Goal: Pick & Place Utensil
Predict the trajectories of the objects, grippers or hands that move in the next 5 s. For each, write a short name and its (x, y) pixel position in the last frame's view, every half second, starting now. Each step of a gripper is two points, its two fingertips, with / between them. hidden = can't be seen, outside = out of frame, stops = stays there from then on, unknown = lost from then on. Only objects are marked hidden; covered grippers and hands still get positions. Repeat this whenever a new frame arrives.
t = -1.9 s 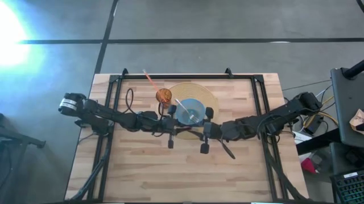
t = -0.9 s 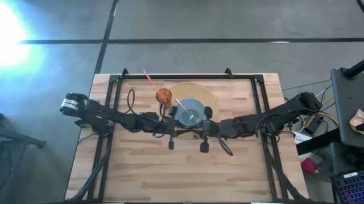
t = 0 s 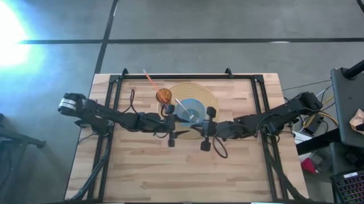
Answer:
red-handled spoon: (197, 130) (205, 120) (212, 107) (213, 101) (211, 100) (206, 102) (200, 103) (200, 104) stops
robot's right gripper: (191, 127)/(191, 127) (199, 119)/(199, 119) (210, 101)/(210, 101) (213, 90)/(213, 90) (216, 88)/(216, 88) (208, 91)/(208, 91) (202, 93)/(202, 93) (201, 94)/(201, 94) stops

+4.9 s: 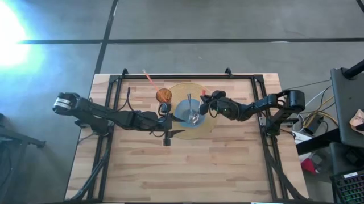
red-handled spoon: (199, 106) (199, 107) (197, 108) (196, 109) (194, 109) stops
robot's left gripper: (185, 121)/(185, 130) (185, 121)/(185, 130) (185, 121)/(185, 130) (182, 121)/(182, 129) (175, 121)/(175, 129) (164, 119)/(163, 127) (153, 118)/(152, 127) (148, 119)/(147, 127) (146, 120)/(145, 128) (146, 120)/(145, 128) (147, 118)/(147, 126)
robot's right gripper: (200, 96)/(202, 95) (200, 97)/(203, 96) (200, 98)/(203, 96) (199, 98)/(204, 96) (200, 98)/(205, 95) (202, 102)/(204, 97) (213, 108)/(213, 102) (221, 116)/(220, 108) (226, 120)/(224, 112) (231, 120)/(230, 112) (241, 115)/(239, 106)

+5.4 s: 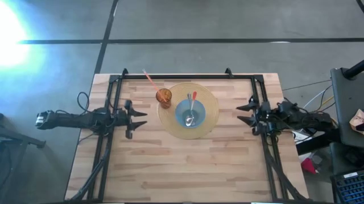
robot's left gripper: (148, 116)/(148, 122) (148, 122)/(148, 123) stops
robot's right gripper: (237, 116)/(237, 109) (231, 120)/(231, 113) (230, 118)/(231, 111) (228, 122)/(228, 115) stops

